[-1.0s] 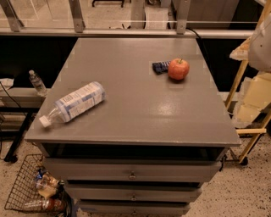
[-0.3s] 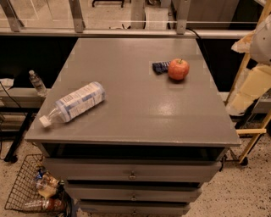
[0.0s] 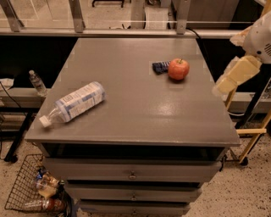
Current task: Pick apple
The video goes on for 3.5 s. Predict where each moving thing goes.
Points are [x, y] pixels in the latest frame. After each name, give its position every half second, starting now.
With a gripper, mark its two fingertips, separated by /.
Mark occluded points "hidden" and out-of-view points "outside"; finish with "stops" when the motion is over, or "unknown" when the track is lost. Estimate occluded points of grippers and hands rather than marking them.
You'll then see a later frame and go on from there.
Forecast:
red apple: [178, 69] [178, 69] [178, 69] [178, 69] [178, 69] [178, 69] [174, 70] [172, 67]
robot gripper: [216, 93]/[218, 85] [213, 90]/[216, 83] [199, 92]/[201, 83] [181, 91]/[185, 80] [171, 88]/[176, 78] [165, 85]/[170, 74] [163, 81]/[168, 68] [164, 75]/[167, 63]

